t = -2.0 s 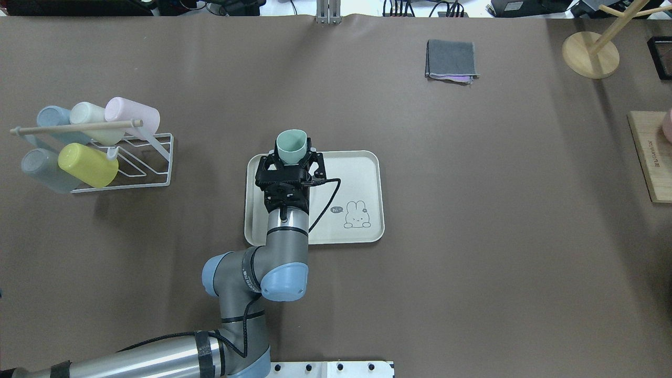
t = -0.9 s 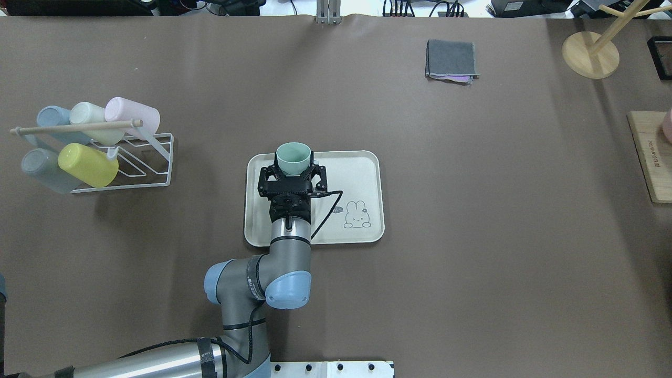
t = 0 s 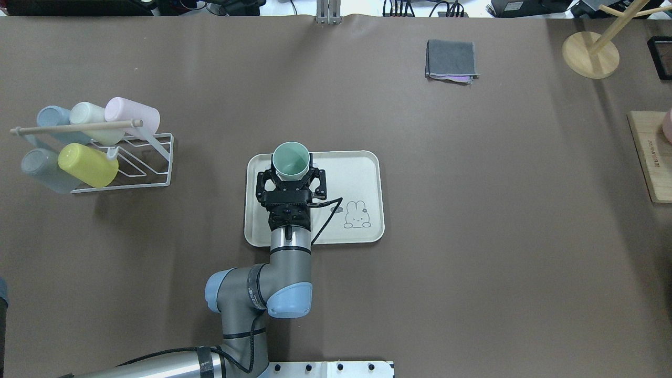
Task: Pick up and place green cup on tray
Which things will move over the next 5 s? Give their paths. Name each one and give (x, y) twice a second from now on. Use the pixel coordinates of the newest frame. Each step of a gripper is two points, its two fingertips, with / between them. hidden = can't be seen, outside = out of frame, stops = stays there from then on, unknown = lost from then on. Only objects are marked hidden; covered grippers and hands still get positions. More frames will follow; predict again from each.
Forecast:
green cup: (291, 162) (291, 168) (292, 175) stops
robot's left gripper: (275, 156)/(309, 155) (275, 161)/(309, 161) (276, 168)/(310, 168) (275, 170)/(311, 170) (275, 169)/(314, 169) (270, 164)/(310, 162) (254, 160)/(295, 159) (214, 156)/(258, 155) (131, 160)/(177, 161) (54, 159)/(104, 163) (1, 155)/(52, 164)

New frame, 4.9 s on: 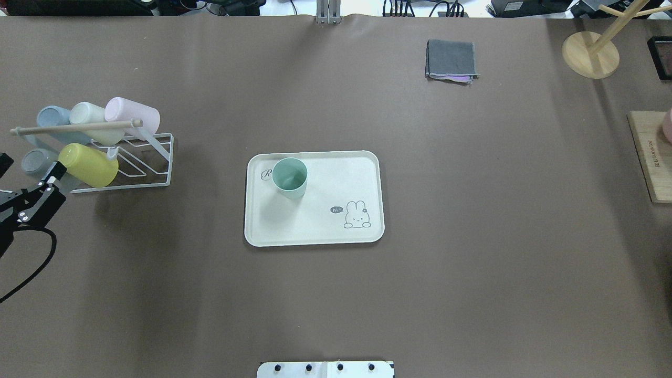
robot's left gripper: (10, 156)/(61, 164) outside/(38, 164) outside/(22, 159) outside outside outside outside outside outside outside outside

